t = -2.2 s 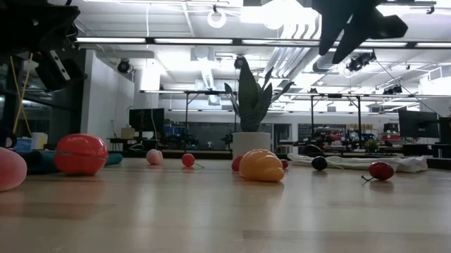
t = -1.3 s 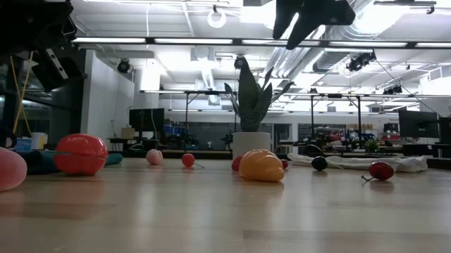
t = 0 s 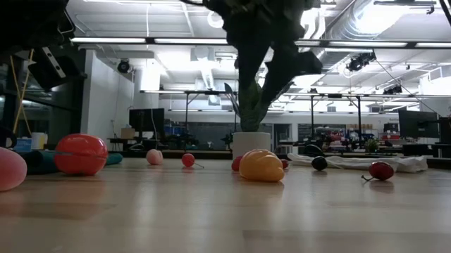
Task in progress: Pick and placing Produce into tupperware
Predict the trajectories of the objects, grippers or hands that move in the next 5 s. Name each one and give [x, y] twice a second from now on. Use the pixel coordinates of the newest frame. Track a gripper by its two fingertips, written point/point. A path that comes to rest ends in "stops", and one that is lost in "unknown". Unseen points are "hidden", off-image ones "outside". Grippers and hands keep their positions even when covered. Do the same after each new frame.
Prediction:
robot's left gripper: [60, 1]/[59, 1] [59, 1]/[59, 1] [59, 2]/[59, 2] [59, 2]/[59, 2] [59, 5]/[59, 4] [56, 3]/[56, 3] [53, 4]/[53, 4] stops
robot's right gripper: [246, 94]/[266, 105] [251, 120]/[273, 129] [240, 116]/[262, 127] [238, 116]/[261, 126] [239, 117]/[262, 127] [241, 118]/[264, 127] [239, 118]/[262, 127] [239, 119]/[262, 128] [239, 119]/[260, 128] [225, 115]/[249, 125] [234, 119]/[275, 132]

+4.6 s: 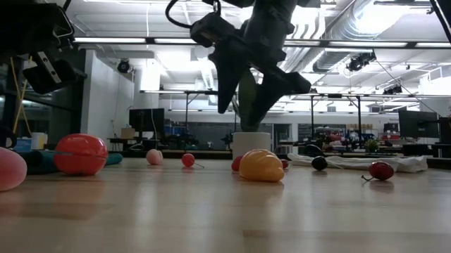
robot's right gripper: [224, 114]/[252, 126] [233, 124]/[276, 137] [233, 135]/[278, 147] [235, 148]/[281, 158] [234, 153]/[279, 162] [239, 166]/[283, 172] [241, 166]/[279, 172] [241, 166]/[279, 172] [244, 166]/[276, 171] stops

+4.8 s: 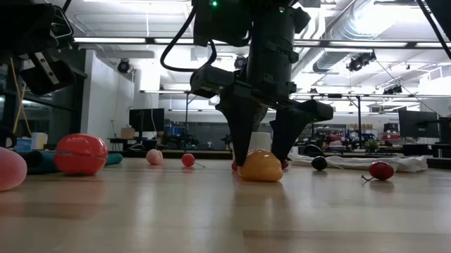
orange toy croissant: [260, 166] [261, 166] [262, 166] [264, 166] [257, 156] [239, 124] [229, 86] [238, 58] [258, 56] [283, 49] [295, 32]
robot's right gripper: [245, 166]/[274, 170] [245, 166]/[275, 170] [246, 166]/[275, 170] [248, 166]/[278, 170] [249, 165]/[278, 169] [224, 123]/[251, 131] [210, 76]/[236, 88] [227, 54]/[251, 66] [248, 56]/[273, 64] [267, 50]/[292, 58] [277, 26]/[301, 35]

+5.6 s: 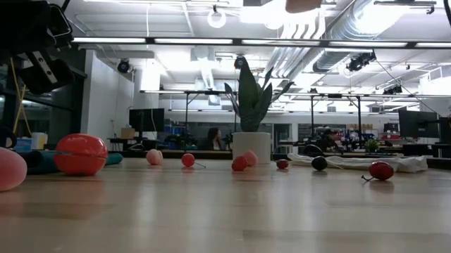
orange toy croissant: [303, 0] [394, 7] hidden hidden hidden hidden hidden hidden hidden hidden hidden
robot's right gripper: outside/[317, 6] [377, 10]/[403, 15] outside outside outside outside outside outside outside outside outside

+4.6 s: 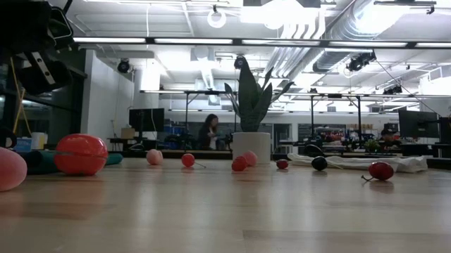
robot's right gripper: outside outside outside outside outside outside outside outside [411, 83]/outside [368, 93]/[411, 102] [358, 110]/[397, 117]

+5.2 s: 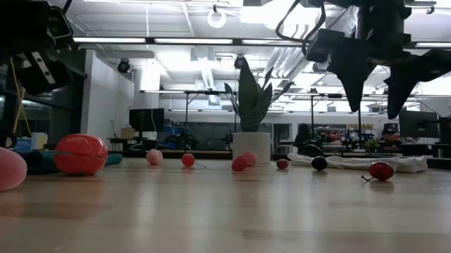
robot's left gripper: [41, 4]/[41, 4] [37, 2]/[37, 2] [34, 0]/[34, 0] outside stops
robot's right gripper: [357, 112]/[390, 118] [358, 129]/[391, 132] [358, 147]/[392, 150] [363, 153]/[399, 155] [366, 154]/[401, 155] [366, 150]/[400, 152] [366, 126]/[398, 129] [382, 133]/[419, 141] [365, 139]/[398, 146] [363, 144]/[397, 149] [360, 149]/[395, 154]

